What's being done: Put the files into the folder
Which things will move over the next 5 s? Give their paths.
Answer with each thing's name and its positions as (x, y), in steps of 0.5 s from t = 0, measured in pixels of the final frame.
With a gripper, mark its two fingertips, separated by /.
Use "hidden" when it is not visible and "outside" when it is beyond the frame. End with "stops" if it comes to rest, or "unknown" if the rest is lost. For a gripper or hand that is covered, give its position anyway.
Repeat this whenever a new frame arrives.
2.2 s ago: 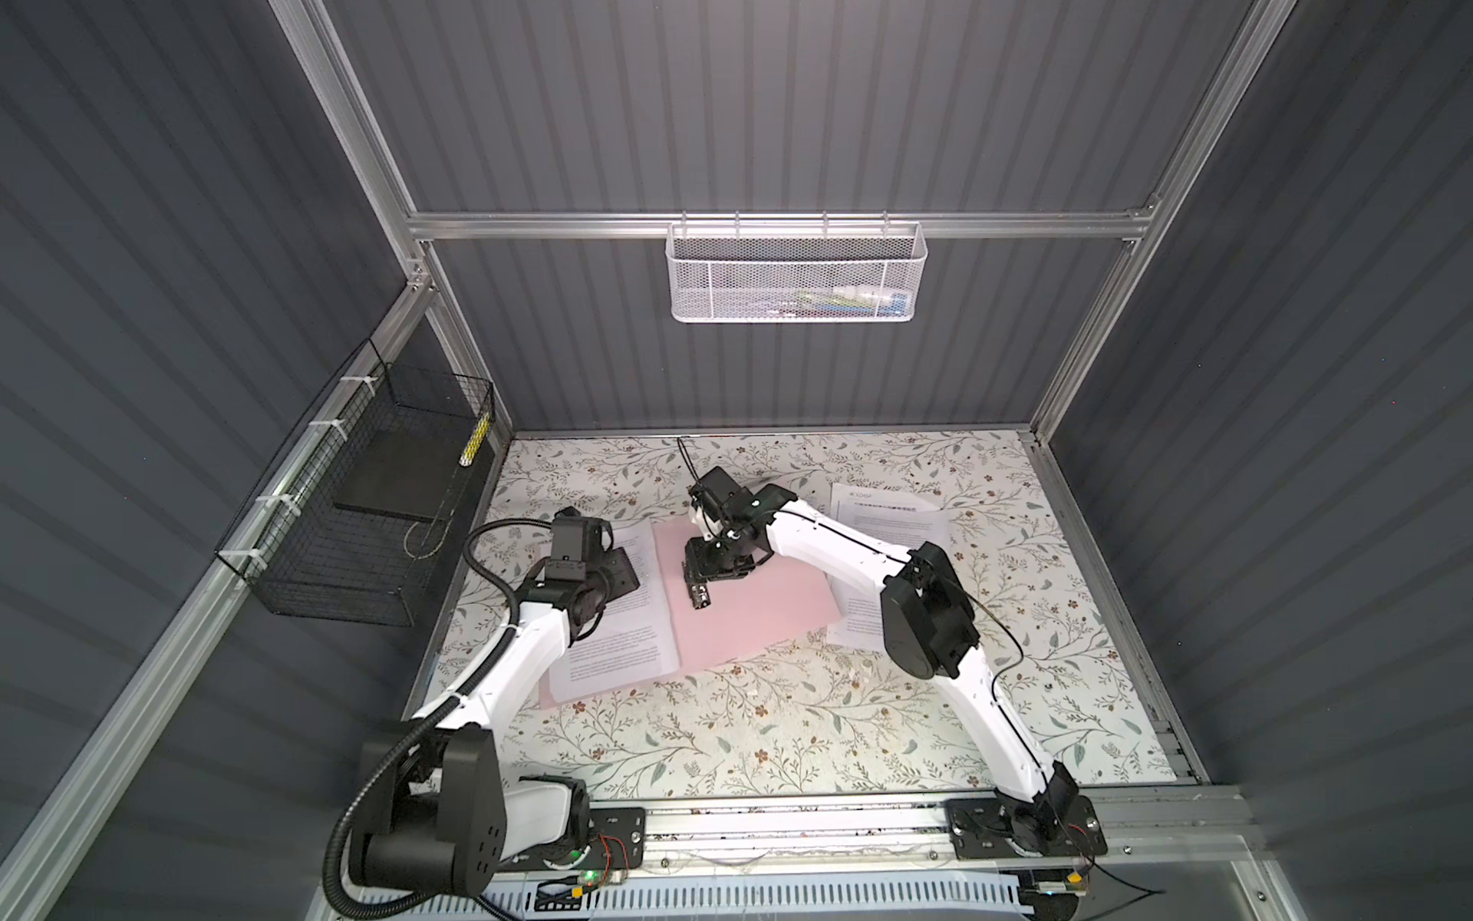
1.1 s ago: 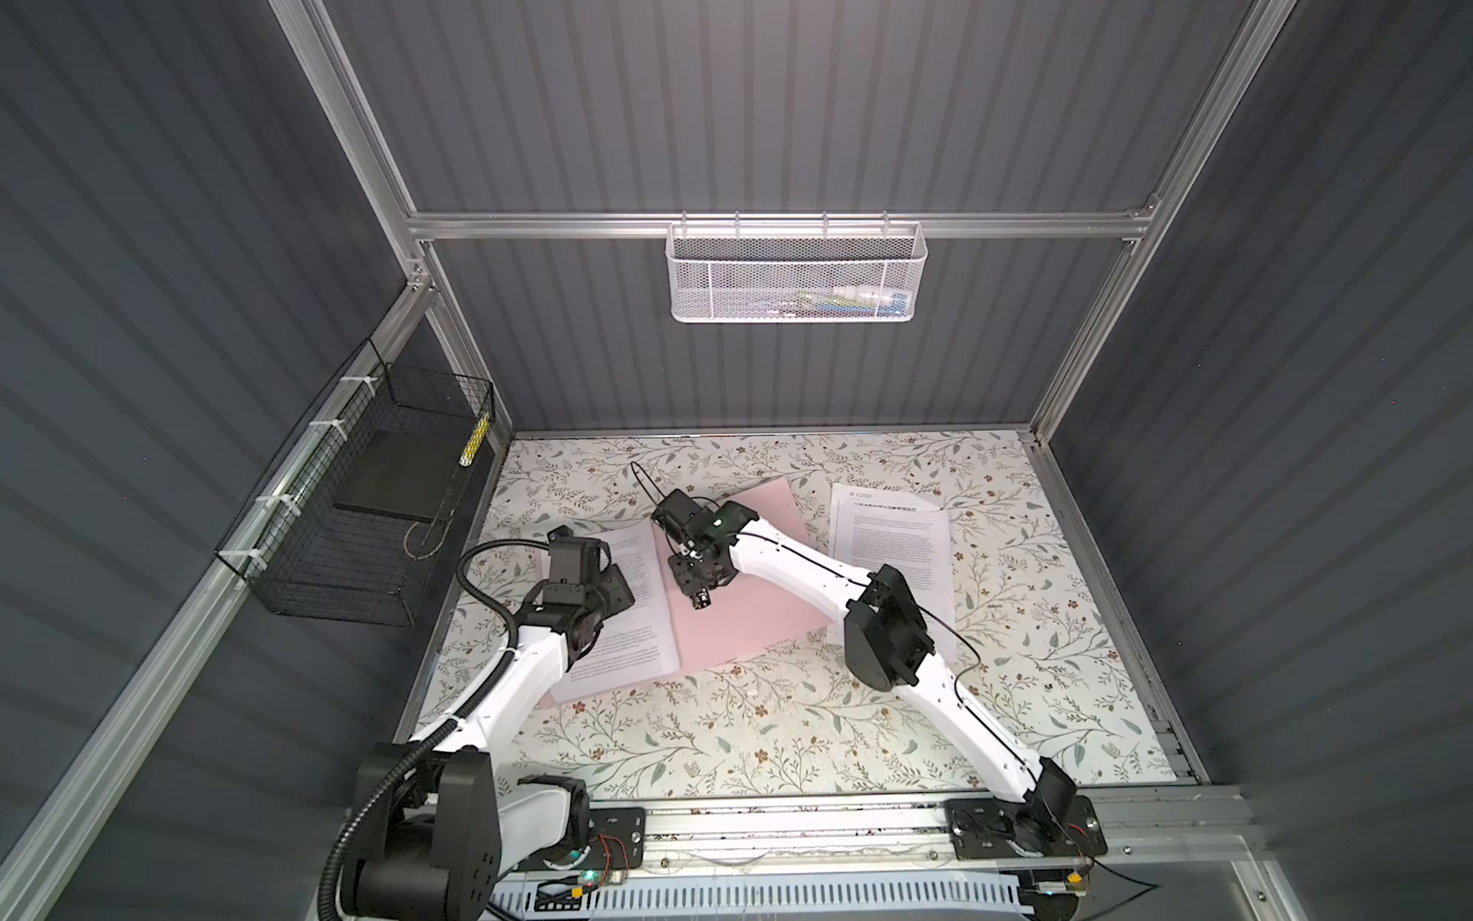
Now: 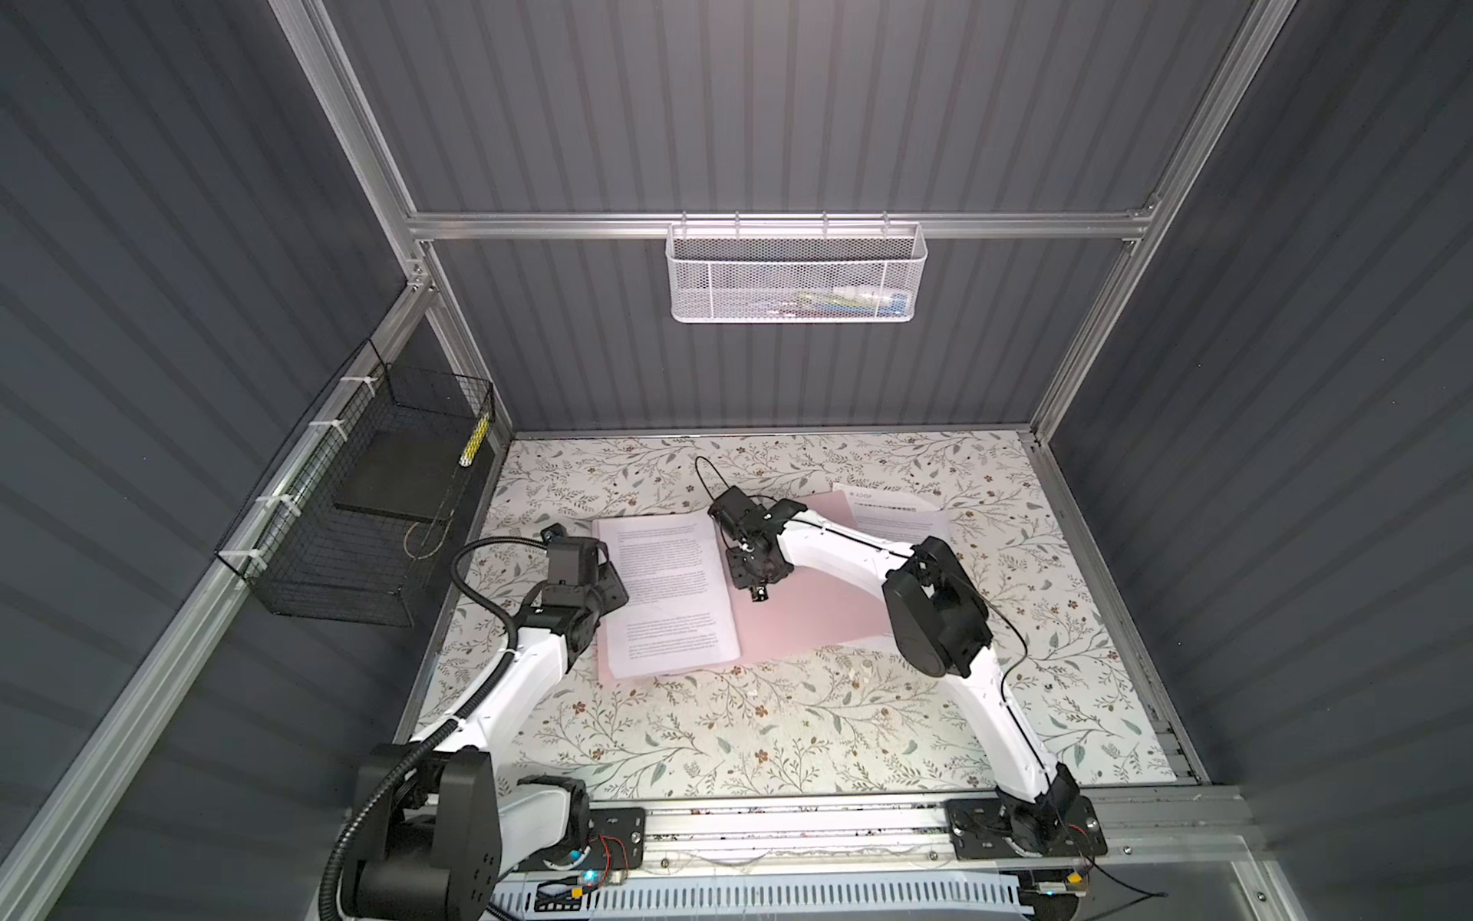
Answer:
robot's left gripper: (579, 590)/(611, 575) (589, 592)/(621, 576) (615, 581)/(641, 567) (616, 575)/(641, 562) (616, 574)/(641, 562) (616, 576)/(641, 563) (618, 580)/(642, 566) (617, 580)/(643, 565) (616, 578)/(643, 563) (620, 579)/(638, 568) (627, 558)/(627, 557)
robot's right gripper: (744, 576)/(765, 570) (749, 574)/(771, 570) (738, 576)/(765, 573) (730, 558)/(751, 559) (722, 582)/(738, 583) (720, 591)/(728, 593) (723, 584)/(723, 584) (717, 589)/(717, 590) (714, 594)/(715, 595) (708, 581)/(725, 590) (752, 559)/(775, 566)

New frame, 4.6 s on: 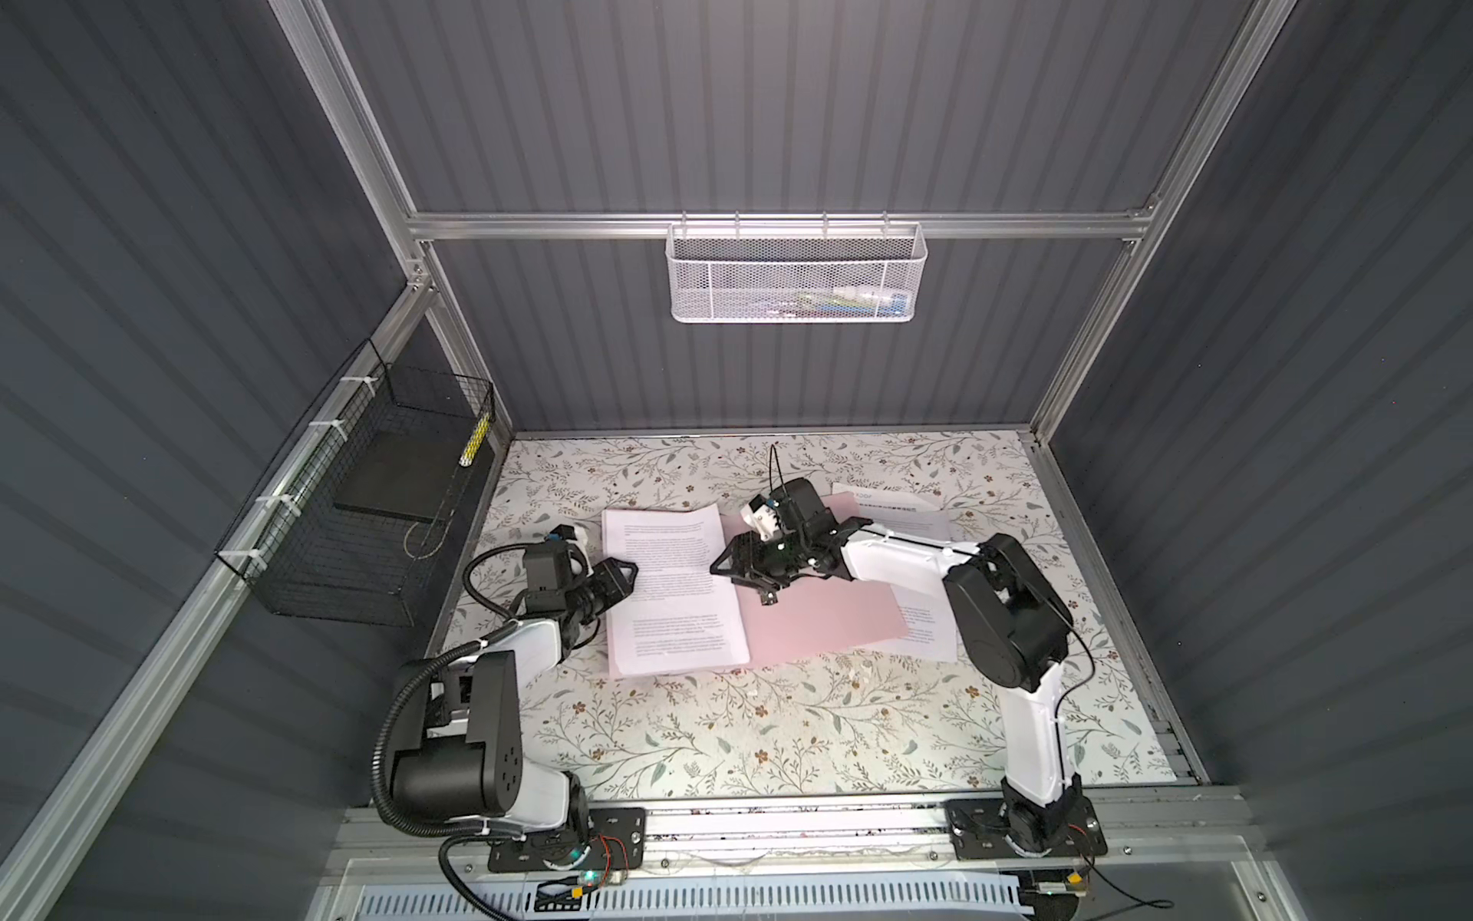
robot's left gripper: (620, 576)/(636, 566) (627, 558)/(627, 558) (625, 552)/(625, 552) (625, 553)/(626, 552) (626, 552)/(626, 552) (626, 552)/(627, 552) (626, 550)/(626, 550) (629, 554)/(629, 554) (628, 556)/(628, 555) (626, 532)/(627, 531) (629, 538)/(629, 537)
robot's right gripper: (711, 570)/(731, 580) (762, 570)/(784, 576) (772, 589)/(781, 591) (765, 595)/(771, 597) (761, 595)/(766, 597) (760, 600)/(762, 600) (766, 600)/(767, 600) (775, 593)/(775, 594) (773, 577)/(784, 588) (786, 565)/(787, 566) (752, 584)/(753, 584)

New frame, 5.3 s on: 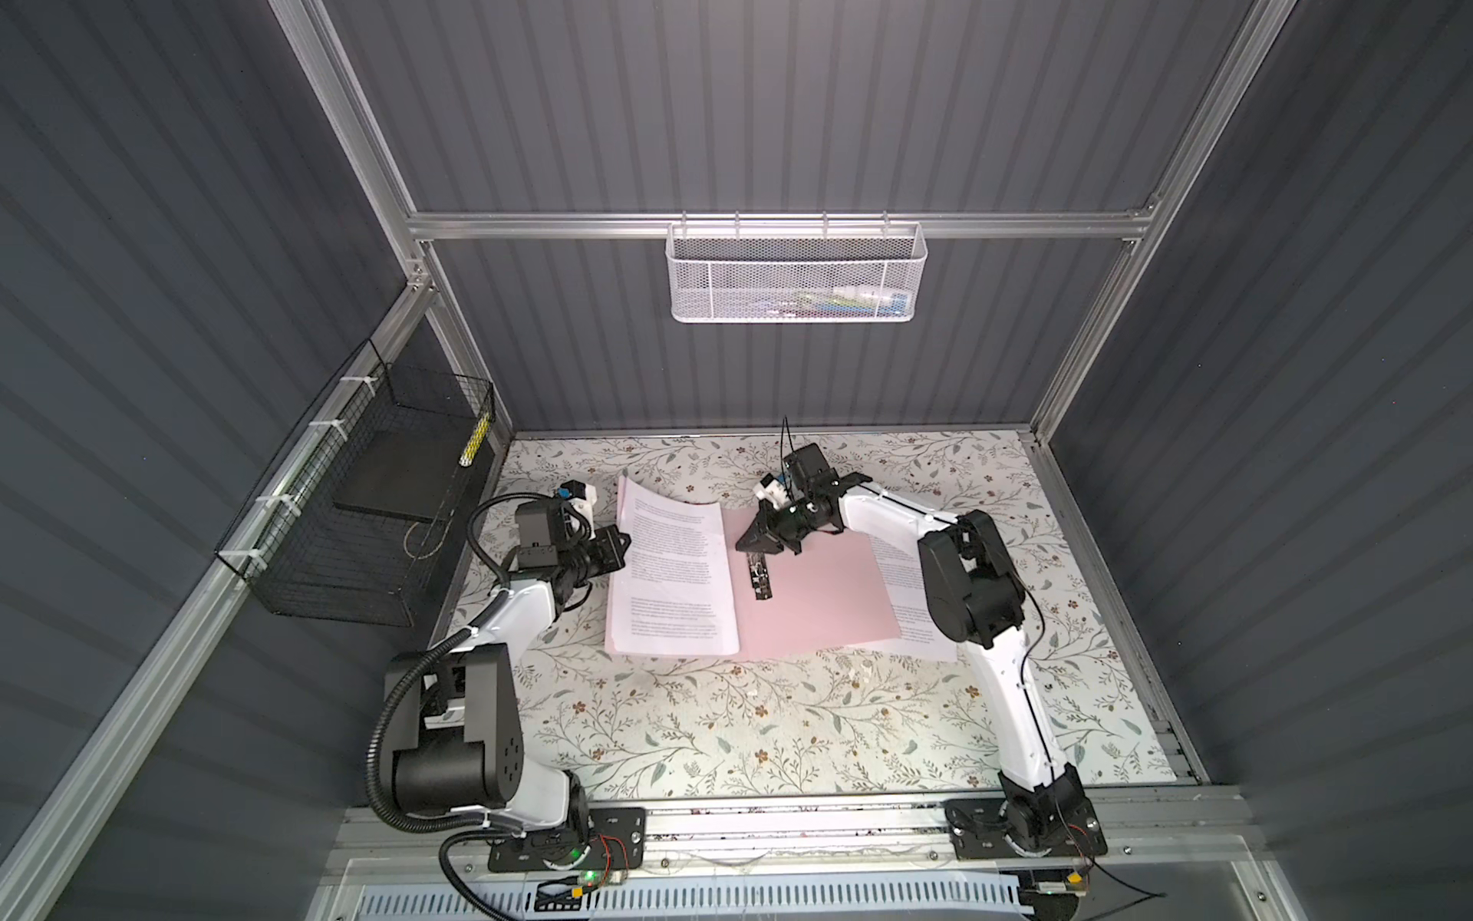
robot's left gripper: (629, 537)/(630, 537) (626, 522)/(627, 522) (620, 512)/(621, 512) (625, 524)/(625, 524) (625, 524)/(625, 524) (625, 524)/(626, 524) (626, 526)/(626, 526) (625, 527)/(626, 527) (607, 521)/(625, 516) (589, 487)/(615, 481) (668, 498)/(692, 493)
robot's right gripper: (736, 548)/(737, 548) (815, 494)/(829, 502) (946, 559)/(973, 579) (943, 566)/(969, 586) (936, 565)/(956, 584) (934, 571)/(942, 580) (927, 566)/(932, 573) (928, 574)/(928, 574) (952, 549)/(952, 550) (949, 561)/(969, 578) (941, 591)/(954, 608)

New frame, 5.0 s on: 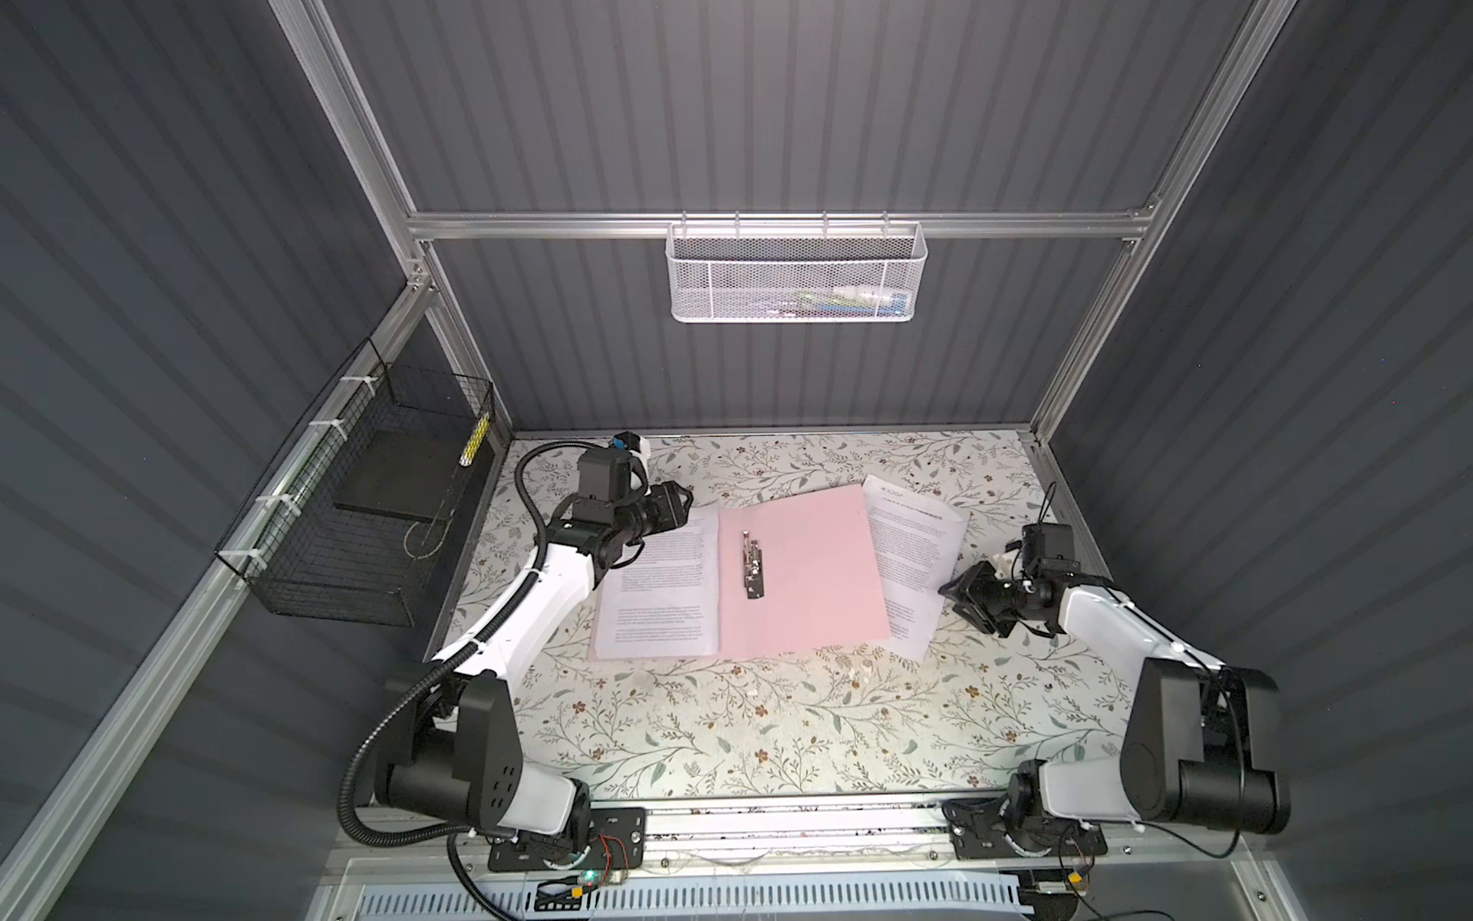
printed text sheet: (898, 569) (898, 569) (898, 568) (898, 567) (915, 552) (936, 503) (873, 500) (803, 535) (812, 561) stops
robot's left gripper: (668, 498)/(692, 493) (720, 519)/(742, 516) (721, 526)/(743, 523) (722, 530)/(743, 527) (725, 533)/(745, 530) (725, 533)/(745, 530) (709, 527)/(729, 525) (695, 532)/(716, 529) stops
robot's right gripper: (941, 591)/(954, 608) (915, 638)/(929, 654) (915, 648)/(926, 661) (911, 644)/(912, 645) (934, 613)/(934, 613) (973, 512)/(974, 512) (813, 431)/(814, 431) (825, 585)/(826, 585) (868, 614)/(869, 614) stops

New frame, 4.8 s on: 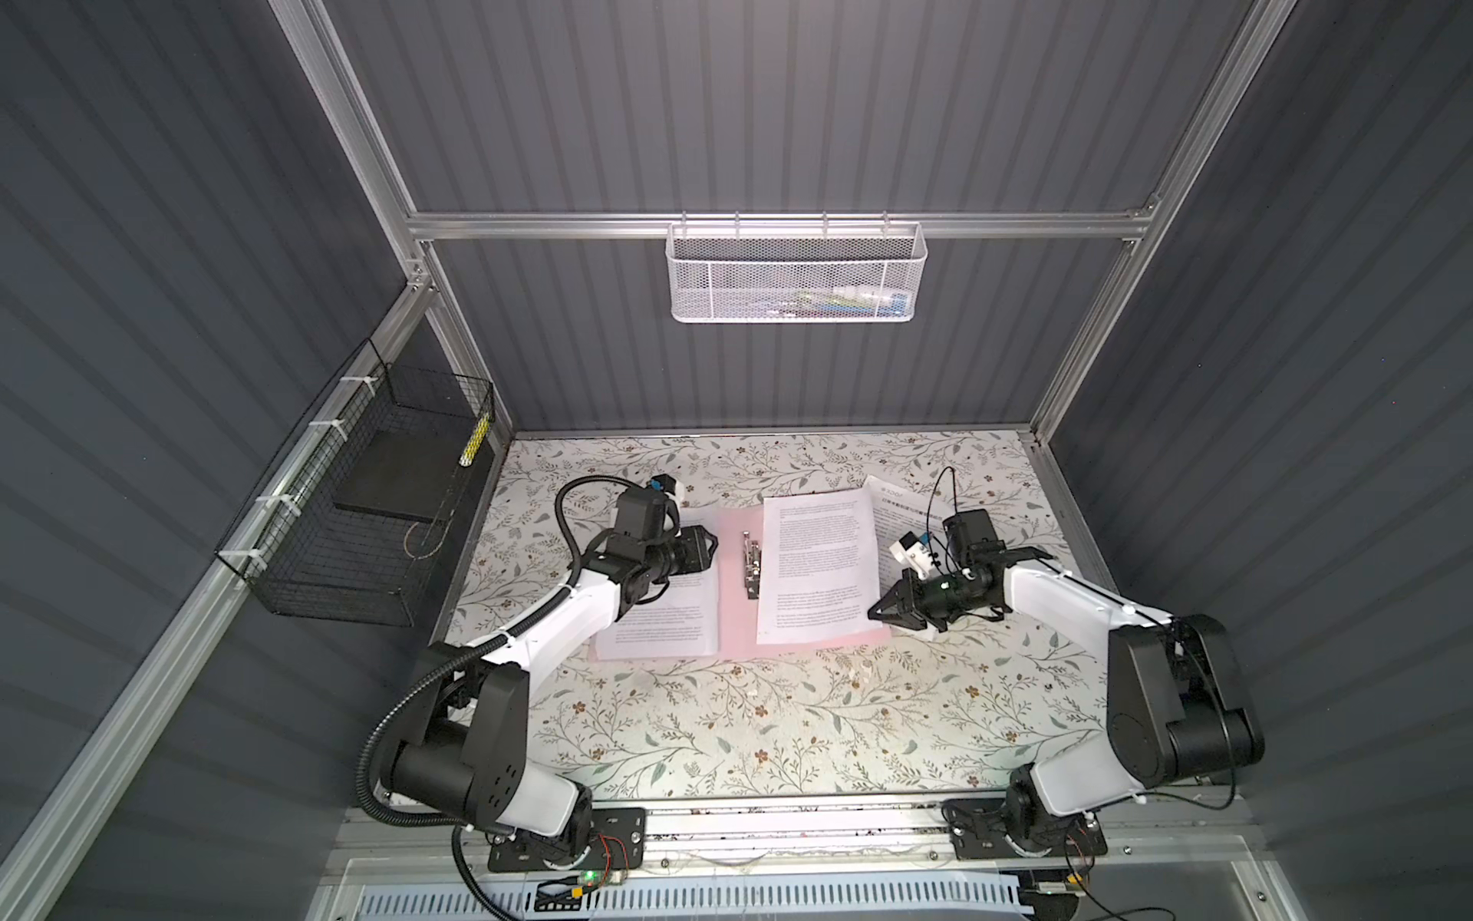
robot's left gripper: (696, 541)/(716, 539) (696, 542)/(716, 539) (695, 546)/(716, 543) (695, 545)/(716, 543) (695, 546)/(716, 543) (695, 547)/(716, 544) (697, 546)/(719, 543) (748, 508)/(767, 505) (764, 492)/(781, 490) stops
robot's right gripper: (870, 616)/(870, 616) (870, 620)/(870, 620) (869, 617)/(869, 617) (869, 619)/(870, 619) (870, 617)/(871, 618) (869, 619)/(869, 619) (877, 578)/(910, 586) (950, 545)/(980, 569) (953, 559)/(968, 577) (943, 571)/(954, 586) (943, 573)/(951, 582)

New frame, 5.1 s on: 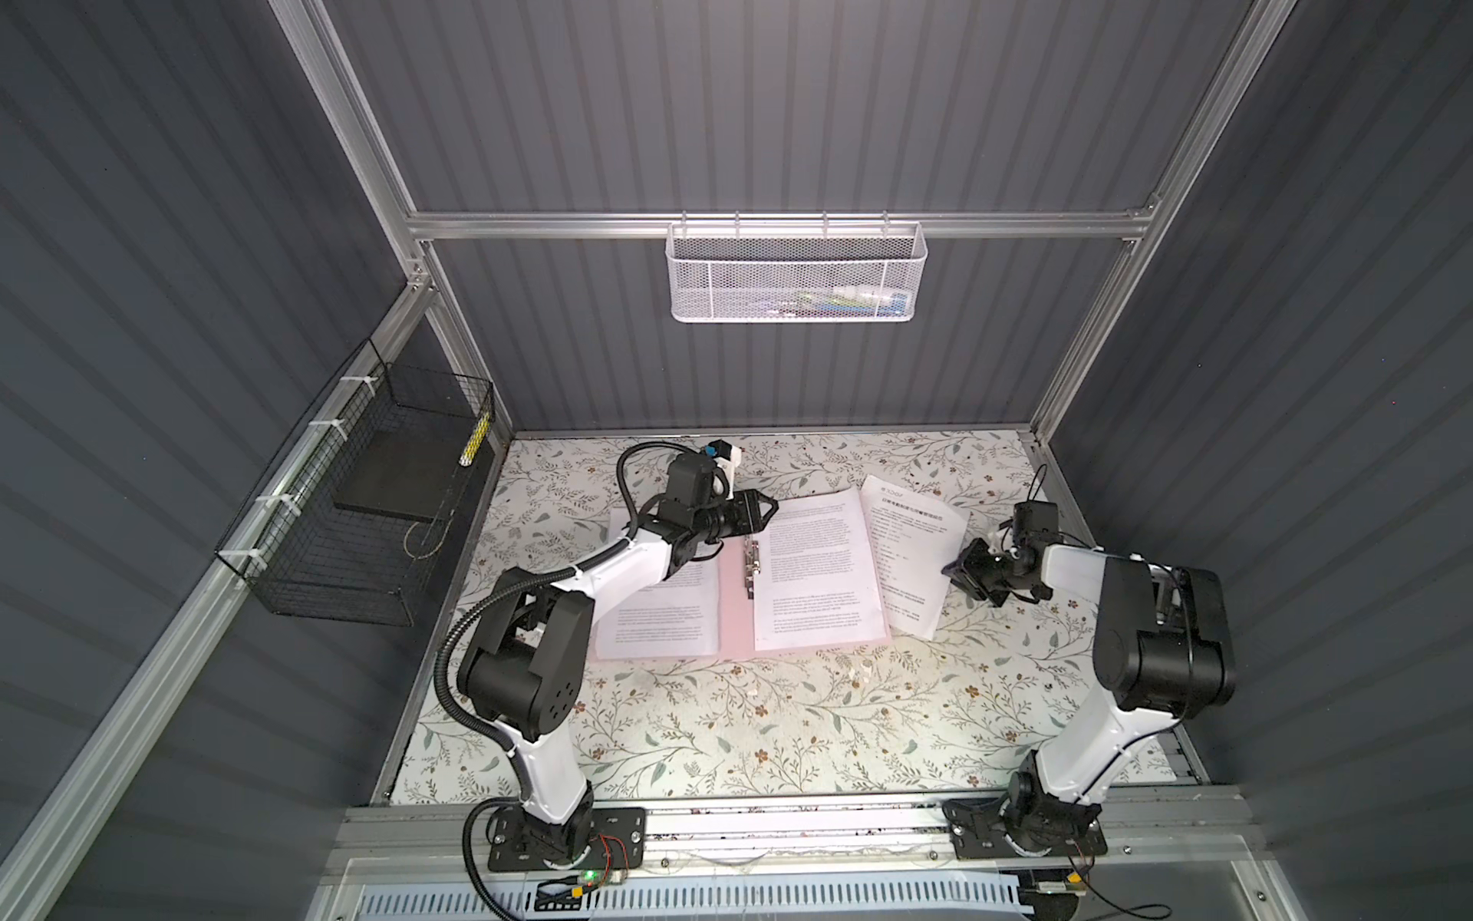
printed document with bold heading: (898, 555) (900, 555) (914, 555) (964, 513) (914, 472) (843, 451) (802, 505) (816, 546) (812, 547) (808, 558) (810, 567)
robot's left gripper: (760, 505)/(778, 503) (760, 512)/(776, 510) (758, 514)/(775, 512) (757, 513)/(774, 511) (740, 512)/(758, 509) (710, 509)/(732, 505) (703, 517)/(726, 513) stops
robot's right gripper: (943, 572)/(950, 580) (947, 578)/(948, 579) (958, 567)/(959, 567) (996, 506)/(996, 506) (976, 428)/(977, 428) (854, 446)/(855, 446) (834, 484)/(834, 485) (855, 518)/(855, 519) (853, 525)/(853, 525) (849, 539)/(849, 539) (849, 545)/(850, 546)

